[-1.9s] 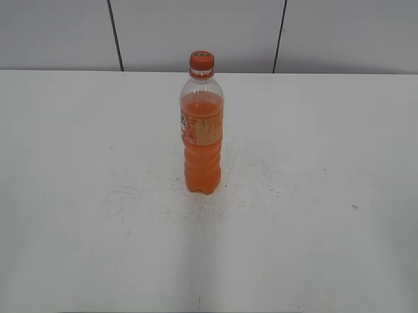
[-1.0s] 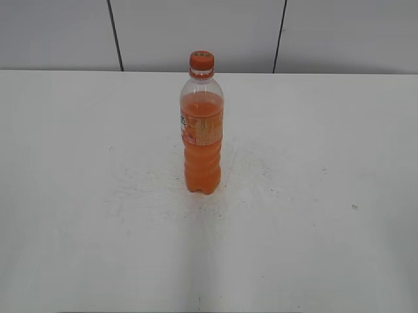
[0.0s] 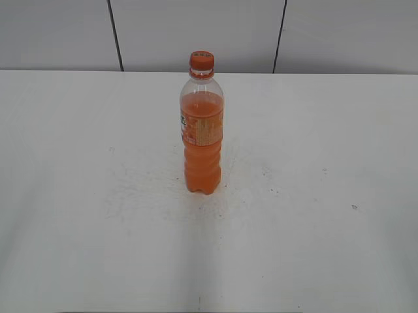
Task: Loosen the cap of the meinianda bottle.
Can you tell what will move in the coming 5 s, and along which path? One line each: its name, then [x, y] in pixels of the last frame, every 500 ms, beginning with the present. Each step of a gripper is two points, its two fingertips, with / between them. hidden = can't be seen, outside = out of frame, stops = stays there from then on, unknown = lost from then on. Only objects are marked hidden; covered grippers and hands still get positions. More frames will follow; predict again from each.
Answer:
orange bottle cap: [202, 60] [202, 60] [202, 60] [202, 60] [202, 60] [202, 60] [202, 60] [216, 64] [204, 59] [204, 59] [203, 55]
robot's left gripper: outside outside outside [19, 56]/[53, 67] [126, 119]/[140, 142] [153, 129]/[162, 154] [167, 129]/[174, 154] [197, 136]/[205, 163] [201, 144]/[209, 169] [199, 135]/[210, 158] [202, 138]/[210, 154]

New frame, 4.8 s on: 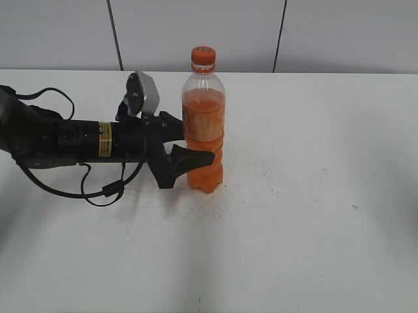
robot's right gripper: outside outside outside outside [190, 21]/[217, 15] [182, 35]/[209, 29] [186, 37]/[205, 33] [186, 40]/[198, 31] [189, 44]/[187, 27] [177, 17]/outside outside

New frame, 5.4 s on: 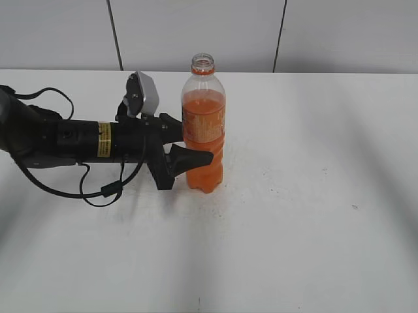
orange bottle cap: hidden hidden [349, 147] [335, 163] [332, 165] stops
robot's left gripper: [203, 140]/[210, 156] [203, 140]/[210, 156] [203, 140]/[210, 156] [203, 140]/[210, 156] [203, 139]/[211, 157] [191, 141]/[199, 166] [144, 108]/[156, 133] [16, 62]/[44, 85] outside outside outside
robot's right gripper: outside [382, 76]/[401, 74] [342, 131]/[357, 129] [327, 154]/[342, 152] [318, 158]/[351, 154] [320, 139]/[353, 135] [338, 102]/[373, 91] [371, 65]/[409, 47] [392, 77]/outside outside outside

